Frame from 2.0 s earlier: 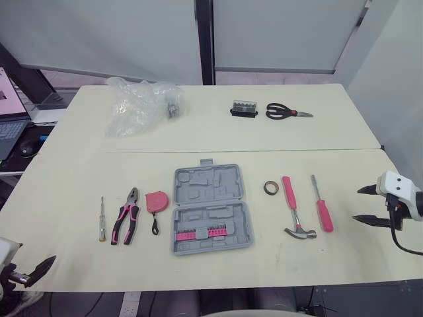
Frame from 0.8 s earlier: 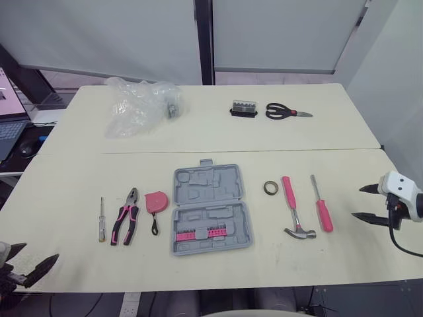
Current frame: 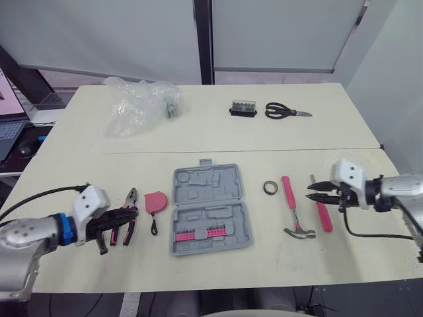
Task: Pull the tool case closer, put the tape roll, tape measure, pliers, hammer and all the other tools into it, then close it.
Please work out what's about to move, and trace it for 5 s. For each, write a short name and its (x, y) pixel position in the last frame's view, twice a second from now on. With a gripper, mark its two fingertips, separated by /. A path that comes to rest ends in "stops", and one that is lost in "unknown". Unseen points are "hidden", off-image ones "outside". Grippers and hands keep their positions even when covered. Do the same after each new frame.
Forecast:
grey tool case: (211, 209) (211, 209) (211, 209) (212, 209) (216, 217) (219, 241) (217, 249) stops
left gripper: (137, 208)/(139, 213) (161, 209)/(162, 212) (170, 209)/(171, 211) (180, 204)/(181, 206) (184, 212)/(184, 214) (185, 234)/(185, 236) (183, 241)/(184, 243) (182, 243)/(183, 245) (180, 246)/(180, 248) (149, 244)/(155, 249) (79, 238)/(98, 249)
right gripper: (307, 188)/(305, 195) (265, 199)/(264, 201) (250, 197)/(249, 199) (241, 199)/(240, 200) (247, 209)/(246, 210) (252, 232)/(252, 234) (251, 239)/(251, 241) (252, 241)/(252, 243) (254, 239)/(254, 241) (281, 229)/(278, 236) (339, 214)/(333, 232)

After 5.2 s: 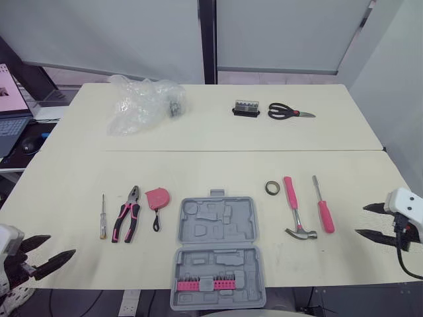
black tape roll: (271, 188) (271, 188) (271, 188) (271, 188) (271, 188) (268, 186) (239, 192) (195, 204) (186, 207) stops
left gripper: (51, 236)/(76, 250) (103, 214)/(121, 237) (154, 193)/(166, 224) (191, 189)/(196, 227) (198, 192)/(202, 231) (188, 193)/(194, 231) (168, 195)/(174, 231) (144, 198)/(152, 232) (140, 199)/(148, 233) stops
right gripper: (363, 208)/(355, 230) (330, 198)/(323, 217) (298, 187)/(292, 203) (272, 184)/(267, 196) (270, 187)/(265, 194) (267, 185)/(263, 190) (237, 192)/(234, 195) (193, 205)/(191, 209) (186, 207)/(183, 212) stops

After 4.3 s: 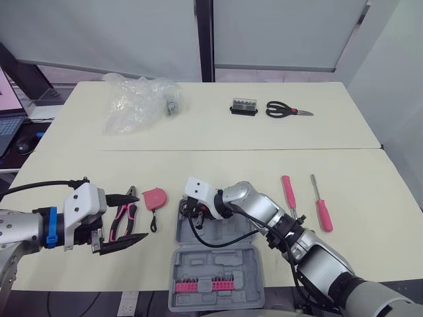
left gripper: (140, 199)/(149, 234) (140, 199)/(148, 233) (140, 199)/(148, 233) (139, 200)/(147, 234) (138, 201)/(147, 236) (136, 203)/(145, 237) (134, 204)/(144, 237) (120, 207)/(133, 238) (63, 226)/(88, 245) (41, 235)/(70, 248) (42, 239)/(71, 251)
right gripper: (186, 207)/(183, 212) (186, 207)/(183, 211) (186, 206)/(183, 210) (185, 206)/(182, 211) (185, 207)/(181, 212) (184, 206)/(181, 214) (185, 207)/(182, 212) (201, 203)/(199, 209) (282, 193)/(276, 204) (333, 197)/(323, 215) (363, 211)/(351, 236)

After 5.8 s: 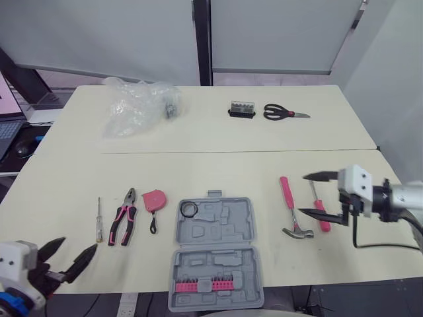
black tape roll: (189, 209) (196, 208) stops
pink tape measure: (156, 199) (162, 199) (165, 199) (165, 199) (165, 199) (165, 199) (164, 199) (159, 216) (153, 242) stops
left gripper: (65, 237)/(98, 244) (109, 232)/(142, 230) (140, 212)/(170, 210) (146, 205)/(173, 205) (147, 208)/(171, 208) (153, 209)/(167, 209) (157, 211)/(162, 211) (154, 231)/(157, 232) (144, 260)/(147, 260) (143, 261)/(146, 262) (119, 251)/(151, 267)
right gripper: (302, 177)/(297, 209) (263, 175)/(265, 209) (254, 177)/(258, 211) (252, 179)/(257, 213) (252, 179)/(257, 214) (252, 180)/(257, 215) (252, 181)/(257, 216) (254, 184)/(258, 219) (252, 190)/(258, 225) (251, 188)/(256, 224) (245, 191)/(252, 229)

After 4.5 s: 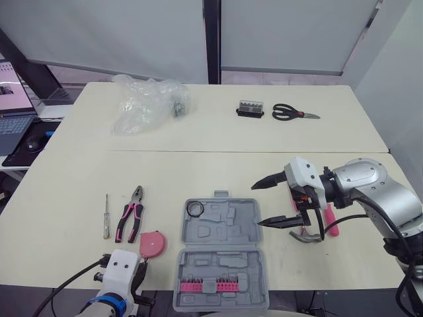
pink tape measure: (152, 244) (153, 243) (152, 244) (151, 244) (151, 244) (151, 244) (151, 243) (151, 242) (151, 240) (147, 225) (188, 214)
left gripper: (143, 261)/(146, 262) (119, 251)/(151, 267) (127, 240)/(145, 266) (135, 229)/(139, 265) (144, 228)/(145, 262) (151, 228)/(153, 258) (151, 228)/(153, 256) (152, 228)/(154, 254) (152, 227)/(154, 252) (148, 211)/(151, 237) (190, 199)/(190, 227)
right gripper: (251, 188)/(256, 224) (245, 191)/(252, 229) (234, 196)/(240, 237) (224, 201)/(229, 246) (225, 200)/(229, 242) (229, 203)/(233, 245) (230, 199)/(233, 241) (231, 196)/(233, 237) (231, 194)/(233, 234) (233, 193)/(234, 232) (260, 200)/(257, 233)

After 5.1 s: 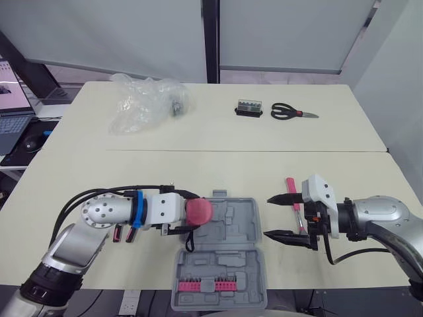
pink tape measure: (199, 212) (209, 214) (216, 215) (221, 219) (230, 222) (297, 244) (293, 258) (284, 263) stops
left gripper: (200, 197)/(200, 226) (210, 200)/(211, 228) (218, 201)/(218, 230) (223, 203)/(223, 234) (225, 201)/(226, 237) (204, 219)/(205, 262) (211, 234)/(210, 281) (211, 237)/(211, 283) (213, 233)/(214, 281) (215, 228)/(217, 274) (215, 224)/(216, 268)
right gripper: (266, 201)/(263, 233) (242, 213)/(239, 226) (225, 219)/(221, 220) (223, 218)/(219, 219) (231, 221)/(228, 221) (298, 242)/(295, 244) (294, 255)/(290, 257) (284, 261)/(280, 263) (292, 257)/(285, 261) (318, 249)/(306, 265) (319, 238)/(313, 265)

